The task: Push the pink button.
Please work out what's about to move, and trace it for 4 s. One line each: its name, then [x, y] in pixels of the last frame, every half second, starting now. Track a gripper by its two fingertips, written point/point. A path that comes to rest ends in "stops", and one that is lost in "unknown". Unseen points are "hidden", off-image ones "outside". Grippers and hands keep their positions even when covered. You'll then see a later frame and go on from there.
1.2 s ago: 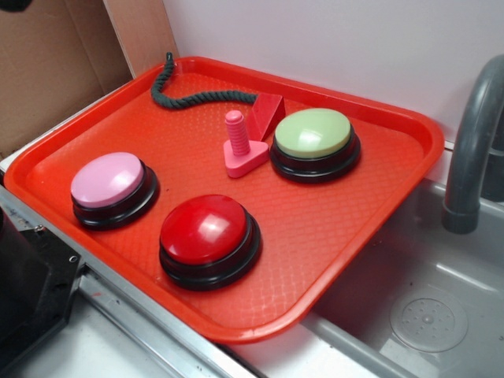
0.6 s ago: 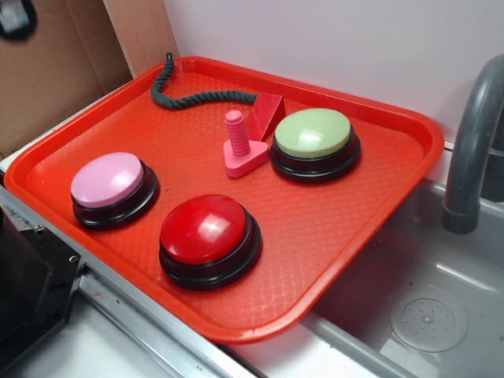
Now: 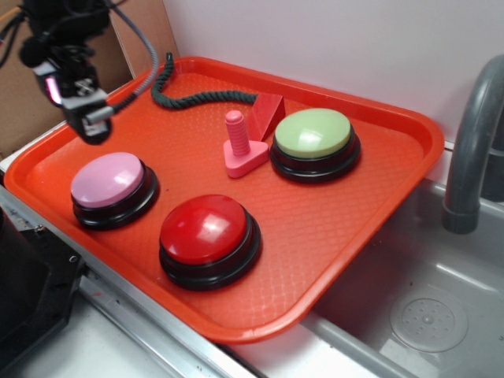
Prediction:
robot's right gripper: [75, 115]/[103, 142] [73, 127]/[96, 159] [79, 153]/[101, 192] [85, 168]/[106, 201] [86, 169]/[105, 202] [67, 129]/[87, 159] [64, 115]/[84, 144] [60, 100]/[81, 129] [55, 93]/[76, 121]

